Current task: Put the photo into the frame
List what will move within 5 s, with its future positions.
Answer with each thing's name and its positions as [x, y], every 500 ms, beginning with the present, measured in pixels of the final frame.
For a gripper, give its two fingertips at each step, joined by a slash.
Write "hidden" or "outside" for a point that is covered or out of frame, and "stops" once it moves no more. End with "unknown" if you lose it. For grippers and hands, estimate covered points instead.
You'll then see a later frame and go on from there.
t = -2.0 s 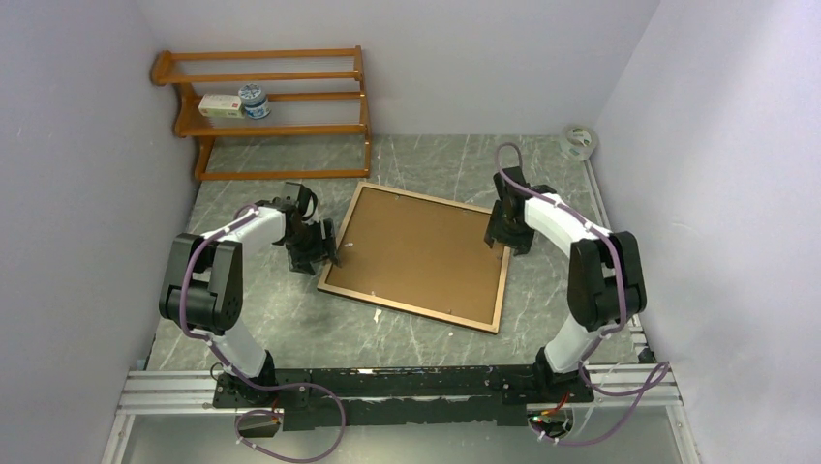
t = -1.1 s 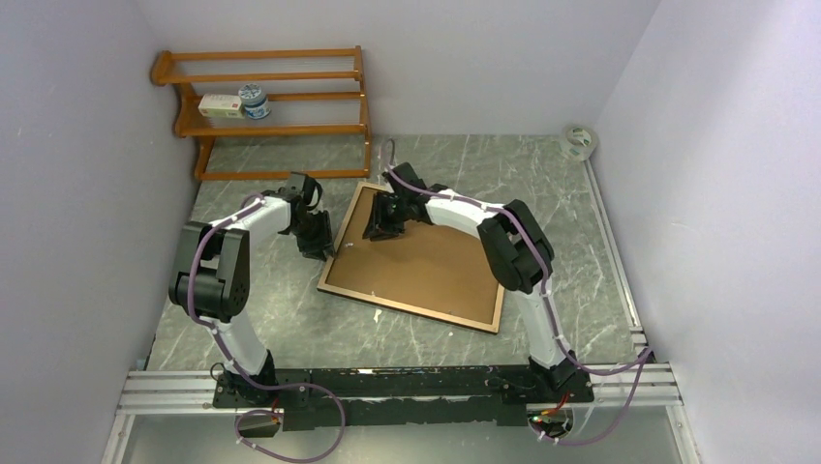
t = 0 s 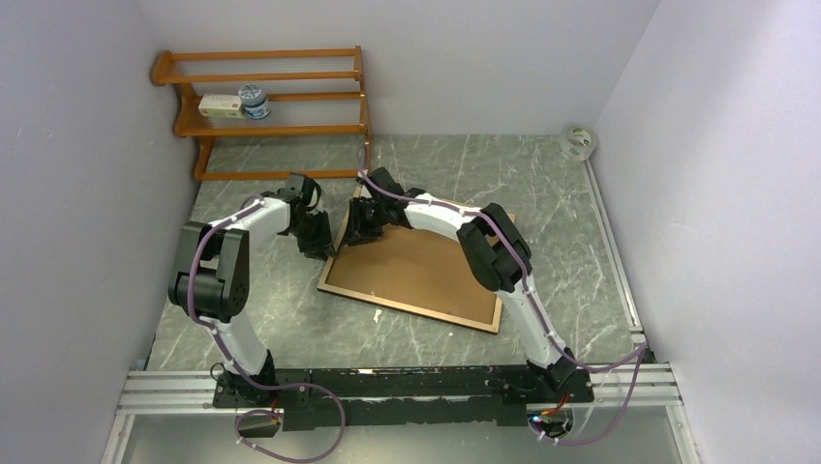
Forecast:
robot's left gripper: [328, 259]/[335, 257] [329, 259]/[335, 257] [329, 259]/[335, 257] [329, 259]/[335, 257] [328, 259]/[335, 257] [329, 259]/[334, 257] [329, 259]/[334, 257] [329, 259]/[334, 257] [318, 249]/[329, 246] [298, 228]/[320, 222] [295, 256]/[320, 246]
robot's right gripper: [344, 243]/[349, 243] [340, 242]/[346, 242] [338, 242]/[343, 243] [336, 243]/[342, 244] [349, 232]/[358, 234] [343, 252]/[348, 252] [338, 246]/[344, 246] [335, 244]/[343, 244] [383, 209]/[398, 209] [401, 277]/[423, 262] [408, 324]/[420, 304]

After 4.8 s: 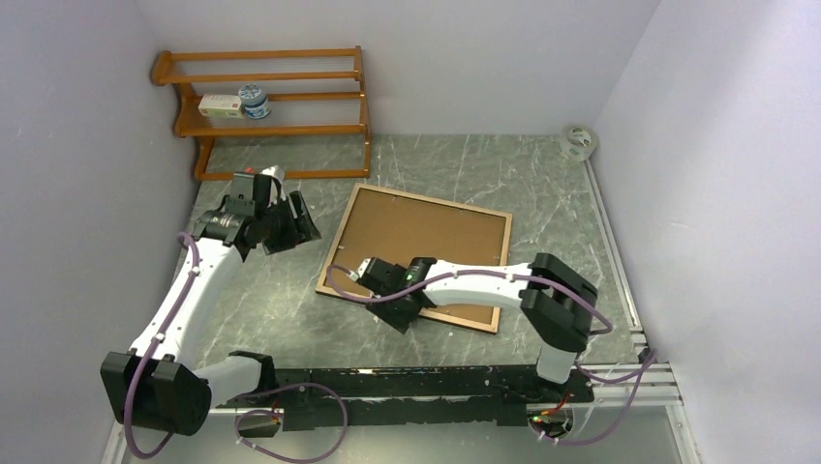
picture frame with landscape photo: [421, 254] [421, 254] [420, 254] [412, 255] [399, 255] [393, 253] [384, 253] [376, 254] [369, 254] [365, 244] [379, 229]
robot's left gripper: [295, 244]/[319, 235] [292, 264]/[317, 252] [297, 286]/[321, 270] [316, 294]/[339, 274] [331, 281]/[347, 262] [330, 268]/[332, 262] [323, 254]/[325, 247] [314, 250]/[317, 242] [307, 247]/[310, 238] [285, 239]/[303, 204] [239, 221]/[264, 186]
robot's right gripper: [402, 323]/[414, 304] [409, 322]/[418, 304] [411, 315]/[414, 308] [392, 311]/[395, 306] [365, 303]/[368, 298] [358, 299]/[362, 294] [343, 283]/[364, 259] [347, 277]/[362, 255] [355, 272]/[359, 263] [356, 260]/[360, 251] [374, 230]/[380, 223]

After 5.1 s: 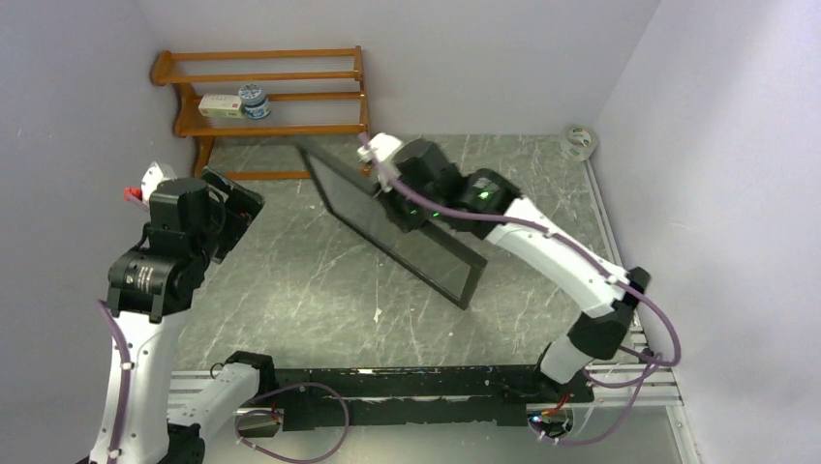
picture frame with landscape photo: [391, 224] [417, 217] [443, 209] [444, 207] [438, 214] [424, 231] [418, 242] stops
robot's left gripper: [235, 230]/[260, 195] [277, 263]/[300, 237] [291, 256]/[315, 232] [301, 266]/[324, 242] [321, 265]/[344, 243] [322, 249]/[348, 232] [334, 244]/[357, 228] [341, 244]/[362, 228] [323, 246]/[346, 230] [271, 215]/[304, 203] [220, 230]/[262, 216]
robot's right gripper: [389, 216]/[396, 209] [445, 180]/[452, 179] [446, 172]/[453, 173] [461, 166]/[468, 169] [463, 184]/[468, 188] [466, 232]/[470, 236] [467, 245]/[472, 252] [471, 241]/[487, 258] [500, 234]/[520, 252] [548, 214]/[577, 243] [595, 234]/[627, 271]

